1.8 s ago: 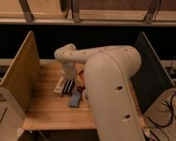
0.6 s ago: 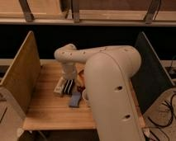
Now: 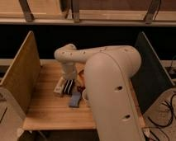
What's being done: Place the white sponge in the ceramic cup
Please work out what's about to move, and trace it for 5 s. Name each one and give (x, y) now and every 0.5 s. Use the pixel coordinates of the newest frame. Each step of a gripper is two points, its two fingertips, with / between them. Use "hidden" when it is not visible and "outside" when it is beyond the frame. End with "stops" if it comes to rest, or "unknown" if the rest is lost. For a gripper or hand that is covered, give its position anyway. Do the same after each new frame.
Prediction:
robot's right gripper: (63, 88)/(81, 87) (63, 88)/(81, 86) (61, 90)/(80, 88) (62, 90)/(80, 89) (60, 94)/(79, 94) (63, 97)/(81, 98) (62, 99)/(79, 99) (62, 98)/(80, 98) (64, 100)/(82, 100) (66, 100)/(82, 100) (70, 100)/(77, 100)

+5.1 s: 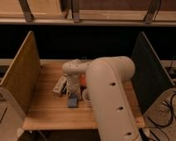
blue-gray sponge: (73, 100) (70, 97) (68, 87) (78, 78) (77, 80) (81, 83) (86, 87) (89, 90) (89, 89) stops
robot's right gripper: (71, 100)/(77, 100) (72, 96)/(73, 96) (67, 86)/(68, 86) (79, 76)/(80, 76) (79, 77)/(80, 76) (82, 79)/(83, 79) (89, 84)/(90, 84) (91, 87)/(92, 87) (90, 86)/(91, 86) (92, 86)/(93, 86) (92, 85)/(94, 85)

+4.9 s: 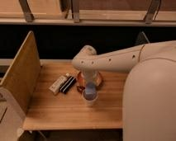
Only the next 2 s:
blue-gray sponge: (90, 88) (90, 90) (90, 92) (92, 94) (90, 94)
robot's right gripper: (92, 85)/(94, 85) (92, 86)/(93, 86) (89, 87)/(95, 87) (85, 89)/(101, 90) (86, 89)/(102, 90)

